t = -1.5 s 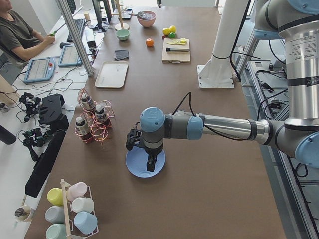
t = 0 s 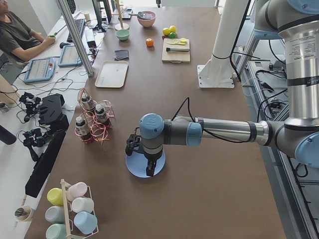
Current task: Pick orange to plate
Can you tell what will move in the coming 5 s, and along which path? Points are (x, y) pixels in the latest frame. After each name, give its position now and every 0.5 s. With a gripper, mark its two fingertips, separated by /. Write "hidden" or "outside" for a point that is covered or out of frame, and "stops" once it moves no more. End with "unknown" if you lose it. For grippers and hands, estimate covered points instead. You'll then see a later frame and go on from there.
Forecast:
left gripper: (150, 176)/(151, 173) (149, 174)/(150, 171) (148, 173)/(149, 170) (149, 174)/(150, 171) (151, 177)/(152, 174) (152, 180)/(153, 177) (148, 191)/(149, 187) (142, 194)/(143, 190) (140, 191)/(141, 187) (139, 188)/(141, 184) (139, 186)/(141, 182)

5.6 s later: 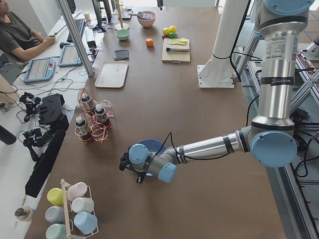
blue plate: (149, 157) (148, 131) (148, 105) (147, 79) (150, 77) (154, 76) stops
orange: (150, 42) (150, 42) (150, 42) (150, 42) (150, 42) (150, 42) (148, 41) (148, 45) (152, 57) (156, 69) (158, 75)
left gripper: (139, 183)/(141, 180) (143, 153)/(144, 150) (147, 123)/(147, 120) (150, 92)/(150, 90) (154, 90)/(154, 88) (159, 89)/(158, 86) (159, 89)/(159, 86) (155, 94)/(155, 92) (147, 107)/(147, 105) (138, 120)/(139, 118) (135, 126)/(136, 124)
right gripper: (161, 10)/(161, 8) (156, 18)/(156, 16) (151, 26)/(151, 24) (147, 34)/(147, 31) (148, 38)/(148, 36) (149, 43)/(149, 40) (148, 43)/(148, 40) (148, 47)/(148, 44) (152, 59)/(152, 56) (155, 71)/(156, 67) (157, 77)/(158, 73)

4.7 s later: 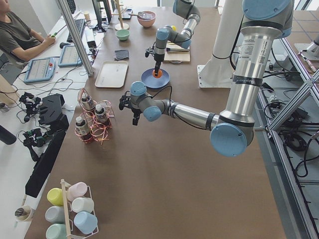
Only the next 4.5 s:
left gripper: (135, 125)/(136, 122) (135, 127)/(136, 124) (135, 130)/(136, 127) (132, 134)/(133, 131) (132, 144)/(133, 141) (138, 161)/(139, 158) (143, 178)/(144, 175) (141, 178)/(142, 175) (139, 176)/(140, 172) (138, 173)/(139, 169)
right gripper: (156, 75)/(157, 72) (157, 77)/(158, 74) (156, 74)/(157, 70) (152, 61)/(152, 58) (151, 45)/(151, 43) (154, 27)/(155, 25) (158, 8)/(158, 7) (157, 6)/(157, 5) stops

